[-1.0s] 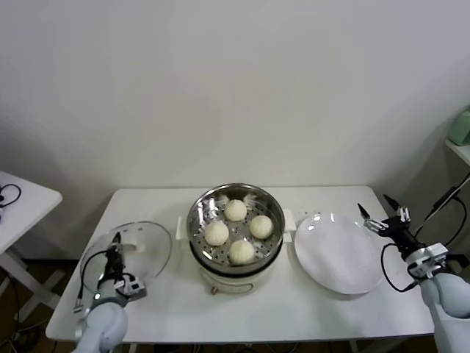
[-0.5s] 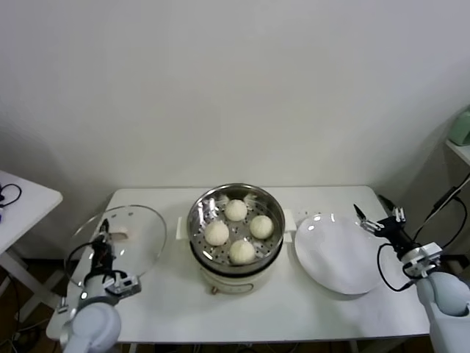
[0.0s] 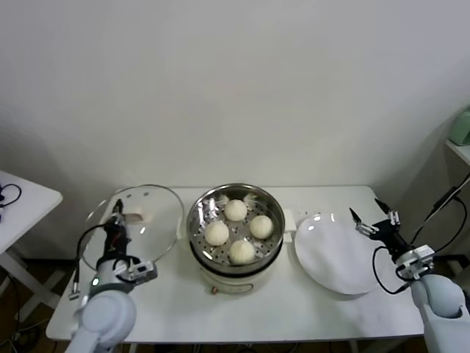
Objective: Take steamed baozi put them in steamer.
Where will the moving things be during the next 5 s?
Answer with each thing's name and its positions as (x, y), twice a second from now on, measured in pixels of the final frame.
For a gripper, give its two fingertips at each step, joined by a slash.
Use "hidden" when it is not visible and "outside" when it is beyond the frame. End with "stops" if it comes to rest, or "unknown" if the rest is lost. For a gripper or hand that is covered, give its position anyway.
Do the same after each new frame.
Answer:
glass lid with white handle: (133, 228) (172, 219) (200, 222) (215, 224) (228, 224) (234, 224) stops
robot's left gripper: (112, 203)/(113, 205) (153, 189)/(154, 191) (189, 191)/(189, 194) (207, 186)/(208, 188) (218, 189)/(219, 192) (224, 190)/(225, 192) (225, 189)/(225, 192) (227, 190)/(228, 193) stops
robot's right gripper: (380, 199)/(354, 208) (380, 206)/(354, 214) (391, 211)/(364, 218) (393, 212)/(365, 218) (378, 211)/(352, 218) (375, 212)/(349, 219) stops

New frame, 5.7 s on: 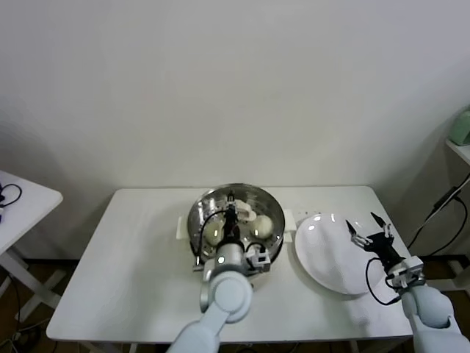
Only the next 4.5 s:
robot's left gripper: (229, 194)/(229, 198) (225, 186)/(227, 203) (216, 190)/(221, 213) (184, 191)/(195, 215) (135, 191)/(162, 209) (104, 209)/(138, 213) (90, 229)/(125, 226) (85, 236)/(120, 232) (84, 238)/(118, 234) (86, 242)/(120, 237)
robot's right gripper: (375, 214)/(349, 221) (374, 214)/(349, 221) (372, 213)/(347, 220) (371, 212)/(346, 220) (367, 208)/(342, 216) (361, 206)/(336, 213) (352, 207)/(327, 215) (349, 210)/(324, 218) (351, 211)/(325, 218) (355, 215)/(329, 221)

